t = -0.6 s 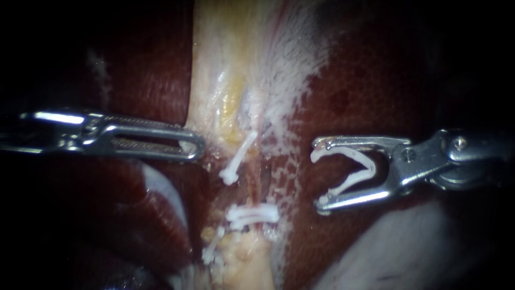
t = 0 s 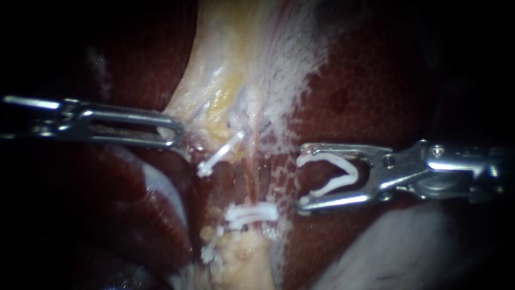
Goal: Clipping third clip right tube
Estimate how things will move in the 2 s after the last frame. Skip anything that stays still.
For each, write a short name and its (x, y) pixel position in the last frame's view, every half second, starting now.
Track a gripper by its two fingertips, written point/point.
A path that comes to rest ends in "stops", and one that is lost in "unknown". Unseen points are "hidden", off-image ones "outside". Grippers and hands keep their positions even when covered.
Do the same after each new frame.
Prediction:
white surgical clip: (329, 174) (282, 189) (268, 191) (254, 193) (242, 194)
white surgical clip: (220, 155) (188, 147) (188, 150) (187, 153) (187, 155)
gallbladder: (224, 76) (215, 73) (214, 74) stops
left gripper: (182, 135)/(178, 134) (151, 113)/(146, 115) (150, 117)/(145, 120) (149, 122)/(144, 124) (148, 126)/(143, 127)
right gripper: (301, 151)/(299, 209) (259, 171)/(251, 218) (244, 173)/(237, 219) (229, 175)/(222, 221) (217, 177)/(211, 222)

